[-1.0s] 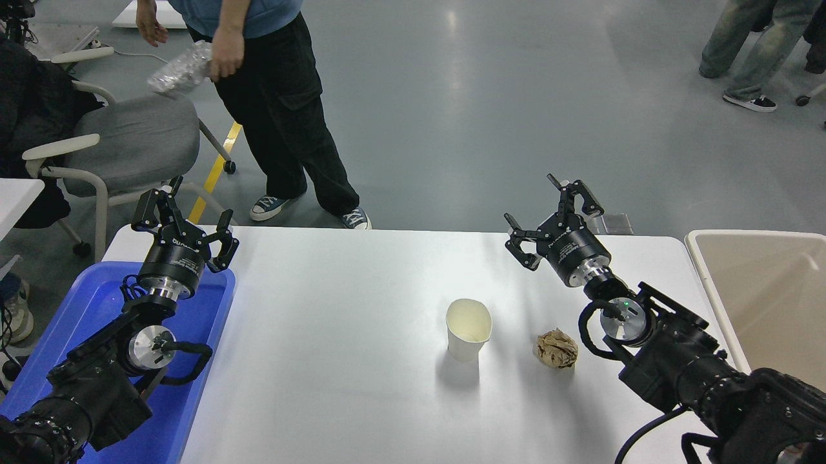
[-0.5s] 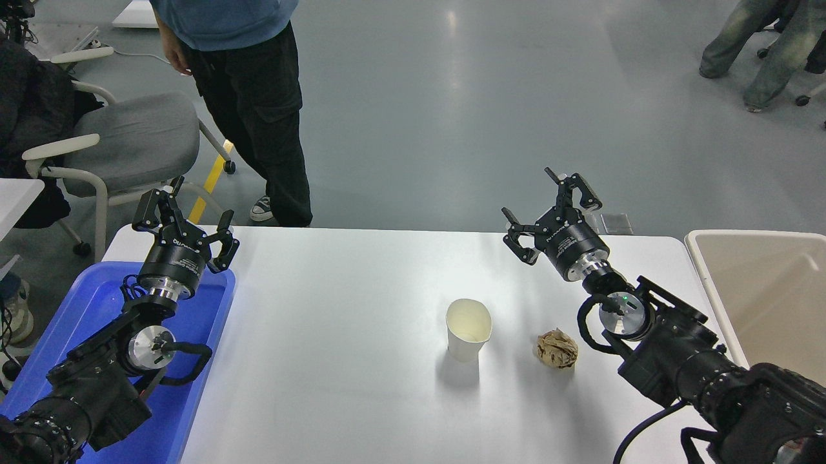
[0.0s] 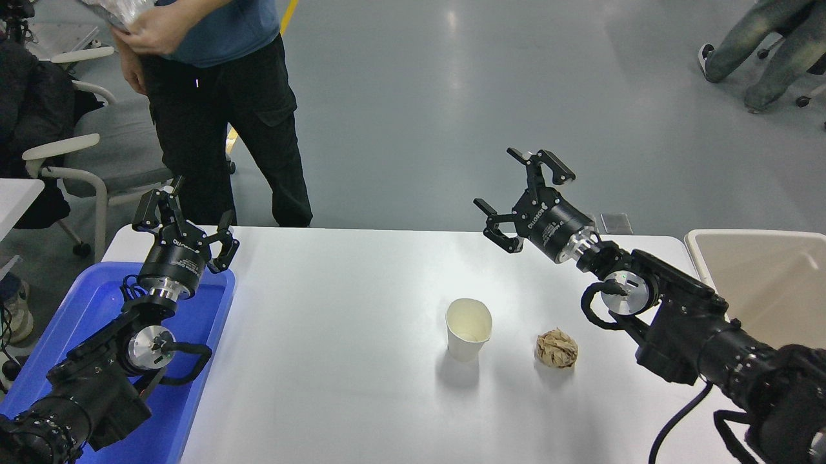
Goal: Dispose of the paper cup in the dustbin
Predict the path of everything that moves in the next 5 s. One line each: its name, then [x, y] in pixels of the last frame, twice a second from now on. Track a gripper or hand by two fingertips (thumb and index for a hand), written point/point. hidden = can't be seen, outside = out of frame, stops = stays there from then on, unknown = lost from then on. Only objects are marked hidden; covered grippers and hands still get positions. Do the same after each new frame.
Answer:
white paper cup: [469, 329] [469, 329] [469, 329] [469, 329] [469, 329] [470, 329] [468, 335] [463, 333] [486, 305] [536, 244] [620, 188]
silver foil bag: [119, 8] [152, 116] [204, 184] [174, 133] [193, 154] [195, 166] [195, 166] [196, 166] [205, 162] [213, 186] [224, 180]
left hand: [142, 82]/[145, 95] [106, 146]/[110, 160] [120, 145]/[128, 152] [63, 4]/[68, 10] outside outside outside outside [170, 76]/[172, 87] [97, 74]/[84, 81] [73, 49]/[58, 53]
right hand: [125, 26]/[115, 35] [172, 124]/[184, 136] [210, 163]/[222, 171] [198, 128]/[204, 137] [205, 140]/[213, 149] [205, 147]/[214, 157] [206, 148]/[214, 157] [205, 147]/[214, 157] [201, 145]/[212, 155] [184, 169]/[194, 178] [203, 160]/[202, 172]
robot's right gripper: [509, 146]/[478, 193] [451, 170]/[454, 219] [439, 239]/[470, 258] [458, 293]/[493, 294] [468, 319]/[503, 317] [478, 325]/[504, 325] [473, 324]/[483, 324] [472, 327]/[472, 327] [488, 298]/[488, 298] [550, 232]/[550, 232] [677, 162]/[677, 162]

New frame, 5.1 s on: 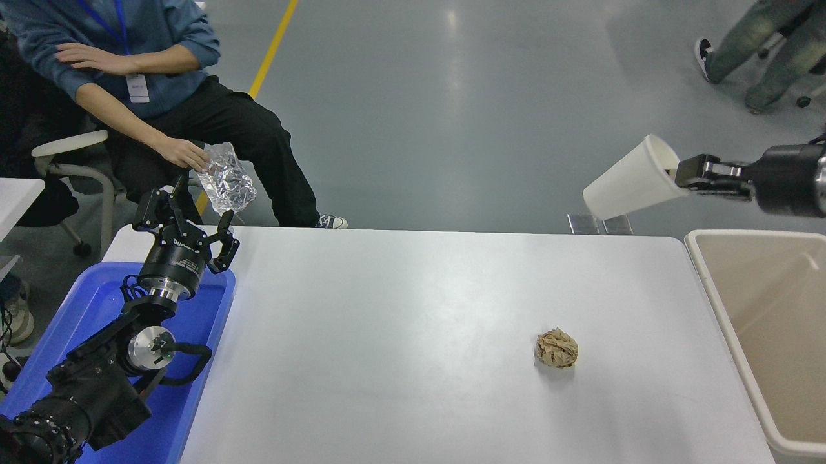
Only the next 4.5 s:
white paper cup: [634, 179] [816, 156] hidden hidden [808, 382] [778, 409] hidden hidden hidden hidden
silver foil bag: [226, 178] [213, 182] [216, 177] [217, 172] [216, 171] [220, 161] [213, 164] stops
left hand: [71, 45]/[56, 48] [201, 152]/[197, 164] [200, 146]/[197, 159] [198, 144]/[198, 156] [197, 146]/[196, 162] [202, 132]/[209, 154] [201, 139]/[199, 154] [200, 141]/[194, 156] [197, 139]/[200, 153] [193, 143]/[198, 155]
right hand: [206, 157]/[204, 170] [206, 152]/[217, 164] [206, 145]/[219, 160] [204, 141]/[224, 160] [199, 141]/[221, 160] [211, 136]/[228, 152] [203, 136]/[220, 155] stops
robot's right gripper: [708, 153]/[708, 153] outside outside outside outside outside/[815, 390] outside/[803, 254] [719, 113]/[674, 157] [555, 112]/[520, 159] [536, 117]/[502, 161]

